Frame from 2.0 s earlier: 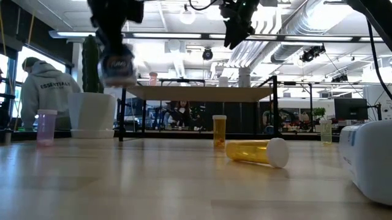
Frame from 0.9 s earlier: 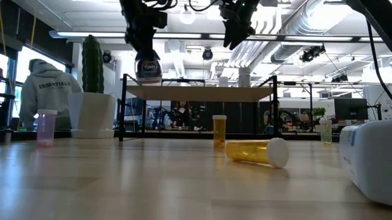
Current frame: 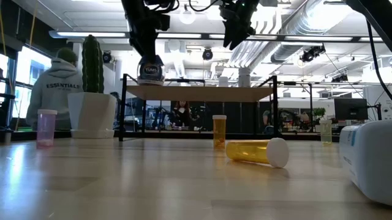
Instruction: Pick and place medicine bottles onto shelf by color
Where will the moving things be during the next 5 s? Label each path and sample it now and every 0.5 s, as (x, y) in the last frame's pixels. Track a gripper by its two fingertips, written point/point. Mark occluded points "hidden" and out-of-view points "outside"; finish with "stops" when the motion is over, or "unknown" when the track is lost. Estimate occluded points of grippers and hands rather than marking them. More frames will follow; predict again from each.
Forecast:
robot's left gripper: (150, 64)/(153, 63) (148, 58)/(151, 55) (140, 38)/(143, 31) (122, 38)/(121, 25) (114, 34)/(107, 18) (109, 28)/(98, 10) (103, 23)/(89, 2) (104, 22)/outside (106, 19)/outside (104, 20)/outside (101, 18)/outside
robot's right gripper: (225, 47)/(231, 50) (225, 46)/(230, 49) (216, 26)/(220, 34) (220, 16)/(224, 25) (248, 25)/(252, 35) (326, 36)/(324, 45) (379, 16)/(368, 30) outside outside outside outside

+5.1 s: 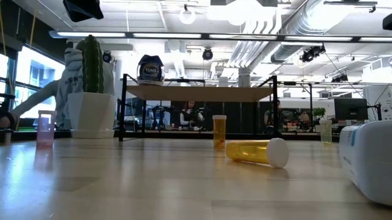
robot's left gripper: (101, 18)/outside (101, 18)/outside (101, 18)/outside (101, 18)/outside (101, 18)/outside (101, 18)/outside (101, 19)/outside (100, 18)/outside (102, 18)/outside (113, 23)/(105, 4) (115, 25)/(111, 8)
robot's right gripper: outside outside outside outside outside outside outside outside (252, 17)/(258, 50) (216, 48)/(219, 62) (217, 90)/(219, 94)

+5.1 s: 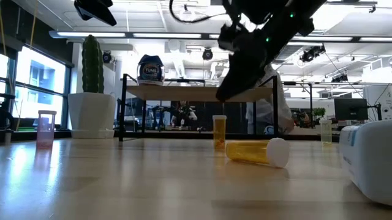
small amber pill bottle: (219, 131) (219, 131) (219, 131) (219, 131) (205, 98) (199, 67) (204, 55) (214, 64) (215, 75) (215, 79) (215, 79)
robot's left gripper: (115, 25)/(111, 8) (116, 26)/(114, 10) (116, 26)/(115, 10) (116, 26)/(115, 10) (121, 30)/(123, 18) (134, 34)/(141, 24) (151, 19)/(159, 13) stops
robot's right gripper: (217, 98)/(219, 101) (217, 122)/(220, 123) (216, 128)/(218, 128) (216, 128)/(217, 128) (202, 93)/(203, 95) (193, 58)/(195, 61) (202, 51)/(205, 52) (213, 62)/(217, 64) (210, 76)/(214, 77) (211, 79)/(215, 80) (210, 78)/(215, 81)

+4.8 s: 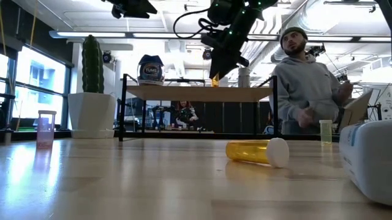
pink pill bottle: (46, 128) (46, 128) (46, 128) (46, 128) (46, 128) (46, 128) (46, 128) (46, 128) (46, 128) (46, 128) (61, 109)
robot's left gripper: (150, 17)/(157, 13) (148, 23)/(155, 20) (142, 35)/(147, 32) (130, 40)/(135, 33) (103, 59)/(102, 49) (72, 81)/(65, 73) (53, 103)/(43, 98) (55, 115)/(47, 111) (54, 121)/(46, 118) (52, 120)/(48, 119) (60, 109)/(56, 106)
robot's right gripper: (211, 78)/(216, 80) (209, 77)/(215, 80) (212, 68)/(218, 71) (212, 60)/(218, 63) (214, 49)/(219, 52) (217, 49)/(222, 53) stops

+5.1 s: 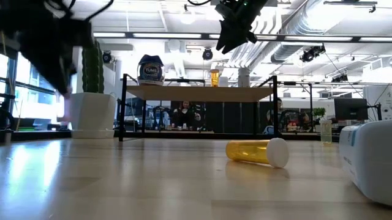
pink pill bottle: (64, 104) (126, 45) (145, 18) (155, 24) (170, 44) (172, 57) (175, 70) (177, 78) stops
robot's left gripper: (69, 98)/(65, 94) (126, 40)/(126, 35) (141, 10)/(144, 8) (153, 19)/(156, 19) (170, 42)/(173, 41) (179, 62)/(182, 60) (180, 72)/(183, 70) (175, 78)/(179, 76) (175, 78)/(179, 75) (172, 72)/(176, 69) (163, 61)/(166, 57)
robot's right gripper: (217, 50)/(222, 53) (217, 50)/(222, 53) (218, 51)/(223, 54) (223, 54)/(228, 57) (226, 57)/(232, 59) (235, 63)/(241, 65) (237, 65)/(243, 66) (237, 65)/(243, 66) (237, 64)/(243, 66) (233, 58)/(239, 60) (228, 42)/(235, 47)

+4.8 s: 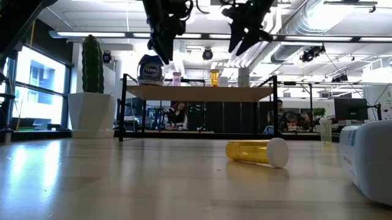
slim tan tube: hidden hidden hidden hidden hidden hidden hidden hidden hidden (341, 64) (282, 41)
robot's left gripper: (167, 63)/(171, 60) (160, 53)/(162, 47) (152, 34)/(156, 26) (137, 30)/(140, 16) (125, 33)/(126, 17) (133, 15)/outside (136, 13)/outside (137, 14)/outside (142, 21)/(146, 2) (152, 37)/(155, 23) (156, 47)/(158, 36)
robot's right gripper: (230, 52)/(236, 55) (236, 33)/(242, 39) (257, 32)/(262, 40) (294, 8)/(296, 19) (378, 39)/(382, 46) outside outside outside outside (341, 50)/(346, 55) (283, 32)/(287, 36)

